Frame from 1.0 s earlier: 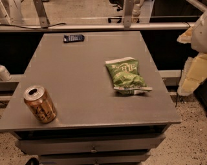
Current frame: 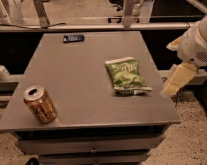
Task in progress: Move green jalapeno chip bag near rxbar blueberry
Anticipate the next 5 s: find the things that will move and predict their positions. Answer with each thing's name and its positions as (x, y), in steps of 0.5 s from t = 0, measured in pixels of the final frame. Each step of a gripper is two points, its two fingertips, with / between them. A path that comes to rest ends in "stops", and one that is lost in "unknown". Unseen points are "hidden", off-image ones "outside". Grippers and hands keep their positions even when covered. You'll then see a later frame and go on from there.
green jalapeno chip bag: (126, 76) (126, 76) (126, 76) (127, 73) (129, 66) (126, 56) (126, 41) (124, 38) (117, 30) (104, 23) (96, 20)
robot gripper with yellow fingers: (164, 95)/(167, 47) (141, 96)/(149, 56) (125, 97)/(134, 63) (122, 89)/(129, 65) (120, 77)/(125, 65) (118, 65)/(122, 57) (118, 49)/(122, 42) (116, 46)/(120, 39) (110, 38)/(114, 31) (98, 29)/(102, 23) (91, 25)/(94, 20)

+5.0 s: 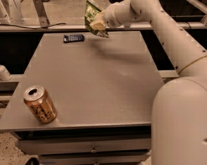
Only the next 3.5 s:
green jalapeno chip bag: (96, 20) (94, 22) (92, 24) (92, 27) (91, 30) (90, 33) stops
robot gripper with yellow fingers: (91, 25)/(94, 20) (88, 28)/(92, 22) (87, 30)/(91, 24) (87, 33)/(91, 24) (87, 38)/(92, 23) (87, 42)/(92, 22) (92, 43)/(100, 18) (100, 42)/(111, 11)

